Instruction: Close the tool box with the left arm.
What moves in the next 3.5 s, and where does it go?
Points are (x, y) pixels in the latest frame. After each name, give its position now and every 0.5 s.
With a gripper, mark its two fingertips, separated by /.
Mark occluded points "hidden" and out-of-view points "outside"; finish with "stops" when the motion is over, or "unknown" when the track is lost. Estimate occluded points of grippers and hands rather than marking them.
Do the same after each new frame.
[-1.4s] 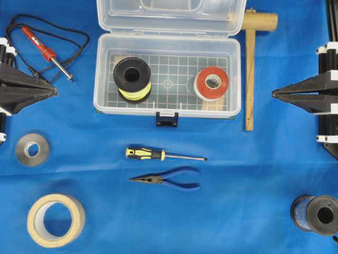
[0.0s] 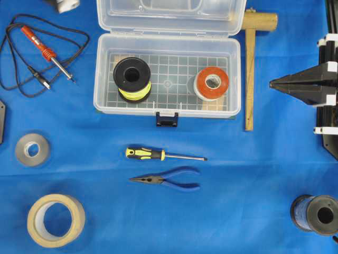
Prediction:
clear plastic tool box lid: (171, 11) (171, 11) (171, 11) (172, 13) (177, 22) (169, 64) stops
robot's left gripper: outside outside outside outside (135, 4)/(144, 46) (123, 86)/(123, 129) (75, 60)/(70, 112) (32, 64)/(27, 113)
robot's right gripper: (299, 77)/(298, 70) (293, 80)/(293, 73) (288, 80)/(288, 73) (288, 80)/(288, 73) (288, 80)/(288, 73) (288, 80)/(288, 73) (290, 79)/(290, 72) (292, 77)/(292, 71)

